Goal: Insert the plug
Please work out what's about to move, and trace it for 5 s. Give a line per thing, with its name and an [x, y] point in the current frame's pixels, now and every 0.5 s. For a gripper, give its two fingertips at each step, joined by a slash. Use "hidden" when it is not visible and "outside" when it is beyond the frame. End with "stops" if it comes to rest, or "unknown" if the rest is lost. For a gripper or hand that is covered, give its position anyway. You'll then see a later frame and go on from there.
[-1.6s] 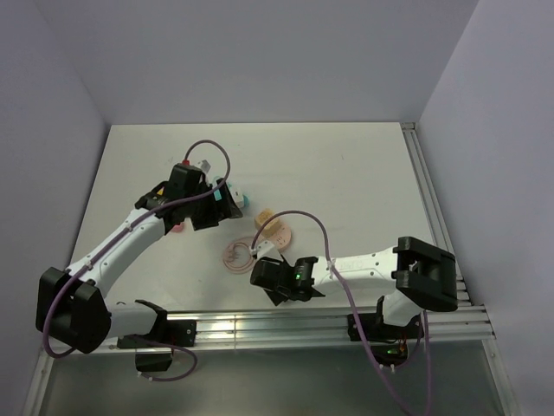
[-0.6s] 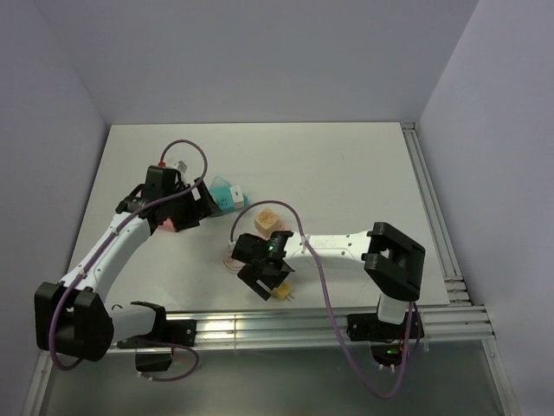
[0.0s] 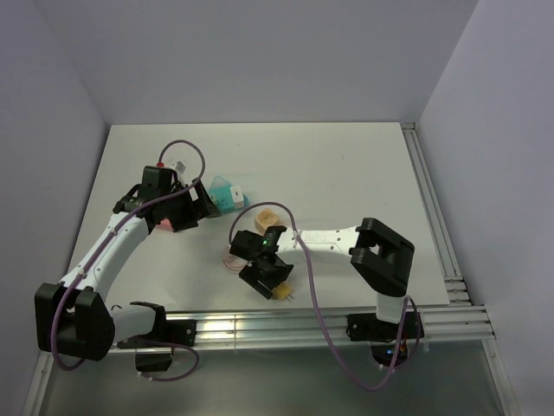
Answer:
small yellow plug: [282, 291] [281, 281] [280, 275] hidden hidden [283, 228] stops
robot's left gripper: [198, 224]/[219, 213] [197, 224]/[219, 213] [199, 224]/[220, 214] [201, 225]/[222, 214] [203, 224]/[224, 214] [206, 224]/[226, 213] [212, 223]/[232, 212] stops
robot's right gripper: [269, 297]/[283, 280] [273, 295]/[281, 284] [270, 255]/[281, 247] [272, 223]/[285, 218] [274, 225]/[286, 221] [278, 226]/[290, 221] [279, 229]/[291, 222] [274, 233]/[285, 225] stops

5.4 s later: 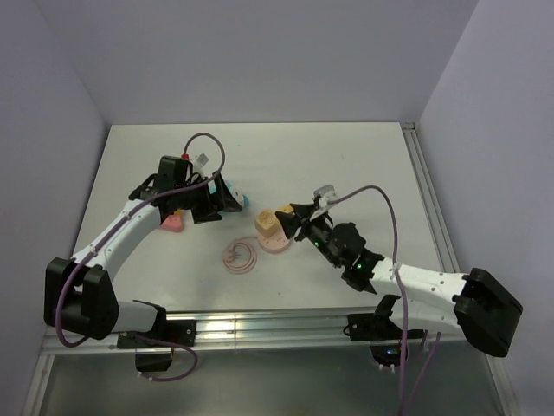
small yellow plug: [286, 211] [274, 207] [270, 205] hidden hidden [267, 210] [266, 212] [266, 218] [267, 223] stops
robot's left gripper: [221, 217]/[241, 208] [242, 211]/[260, 214] [253, 202]/[271, 213] [261, 198]/[276, 208] [273, 205]/[278, 209] [272, 207]/[276, 212] [267, 210]/[272, 216] [266, 217]/[270, 224] [267, 220]/[271, 229] stops
robot's right gripper: [277, 211]/[289, 204] [271, 194]/[285, 192] [267, 190]/[281, 190] [265, 197]/[279, 197] [265, 198]/[278, 198] [265, 203]/[278, 201] [263, 207]/[283, 204] [263, 208]/[286, 205] [260, 217]/[282, 215] [258, 223]/[276, 221] [261, 227]/[273, 227]

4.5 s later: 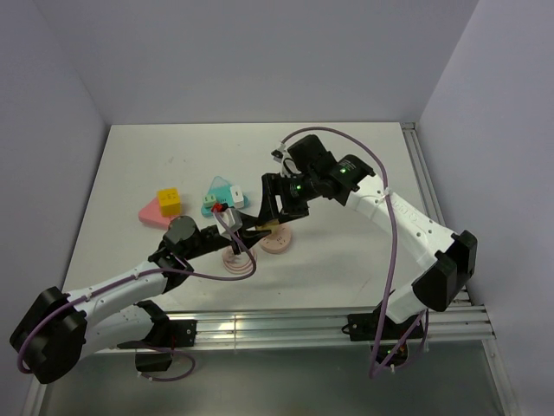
small yellow plug: [268, 225] [268, 226] [268, 226] [279, 218] [295, 214] hidden hidden hidden hidden hidden hidden
robot's left gripper: [268, 221]/[271, 230] [268, 223]/[271, 231] [267, 223]/[271, 232] [263, 214]/[273, 238] [258, 209]/[272, 236] [241, 197]/[260, 216] [225, 179]/[247, 178] [220, 193]/[240, 185] [227, 201]/[246, 191] [229, 203]/[248, 192] [223, 202]/[241, 190]
robot's right gripper: [258, 223]/[276, 221] [261, 227]/[273, 227] [260, 227]/[273, 226] [271, 216]/[284, 216] [288, 210]/[302, 210] [305, 213]/[319, 214] [304, 225]/[318, 222] [288, 233]/[301, 228] [286, 236]/[298, 229] [281, 240]/[292, 233] [274, 240]/[285, 232]

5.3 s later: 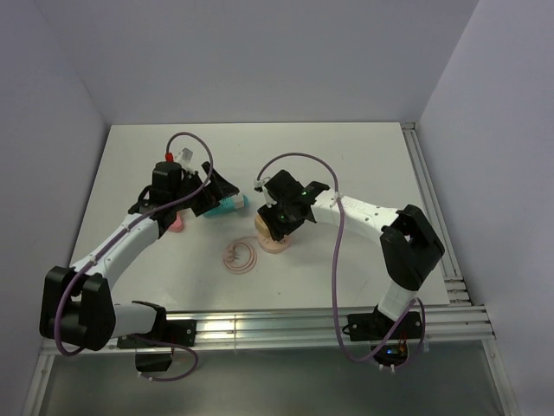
round pink socket with tan cube adapter: [274, 232] [274, 232] [274, 232] [273, 232] [271, 231] [270, 231] [270, 231] [269, 230] [267, 229] [265, 228] [261, 228]
coiled pink cable: [240, 256] [240, 256] [240, 256] [240, 256] [240, 255] [240, 254] [239, 253] [237, 250] [234, 247] [231, 244] [228, 243]
robot's right gripper: [274, 238]/[284, 231] [276, 237]/[286, 229] [276, 238]/[286, 231] [275, 240]/[286, 232] [272, 239]/[283, 231] [270, 237]/[281, 229] [270, 237]/[281, 229] [266, 235]/[278, 228] [263, 235]/[275, 228] [261, 234]/[273, 229] [257, 235]/[269, 229]

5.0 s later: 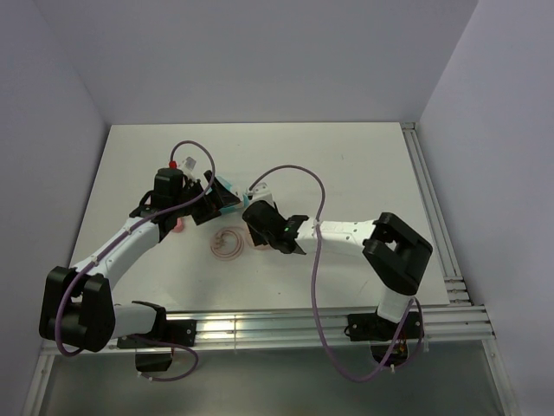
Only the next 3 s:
robot's left gripper: [220, 213]/[239, 200] [220, 213]/[239, 200] [221, 213]/[239, 200] [221, 214]/[239, 201] [218, 211]/[237, 199] [211, 206]/[232, 194] [190, 213]/[212, 202]
robot's right gripper: [257, 235]/[269, 230] [255, 235]/[268, 230] [255, 235]/[269, 231] [255, 234]/[268, 231] [257, 241]/[274, 235] [265, 242]/[291, 232] [293, 226]/[322, 220]

